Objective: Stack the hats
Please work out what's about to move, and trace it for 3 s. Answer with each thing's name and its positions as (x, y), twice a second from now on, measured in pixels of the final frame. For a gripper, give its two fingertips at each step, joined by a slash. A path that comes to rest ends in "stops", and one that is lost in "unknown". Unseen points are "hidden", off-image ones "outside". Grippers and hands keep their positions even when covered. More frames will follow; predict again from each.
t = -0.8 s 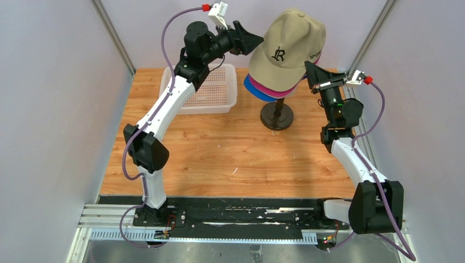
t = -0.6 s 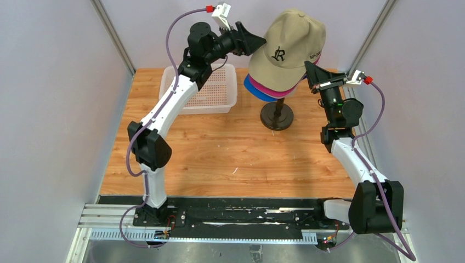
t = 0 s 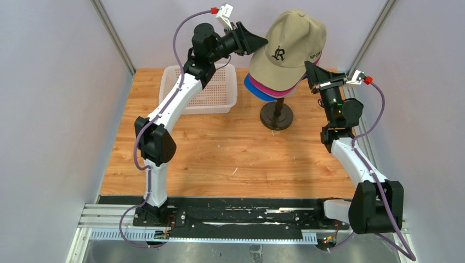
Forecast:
robot's left gripper: (261, 40)/(267, 40) (262, 40)/(267, 40) (261, 41)/(267, 41) (246, 38)/(255, 38) (224, 38)/(236, 36) (190, 71)/(212, 66) (185, 91)/(207, 87)
robot's right gripper: (306, 62)/(306, 62) (306, 63)/(306, 63) (307, 65)/(307, 65) (308, 64)/(307, 69) (318, 73)/(320, 78) (327, 89)/(343, 99) (330, 106)/(350, 117)

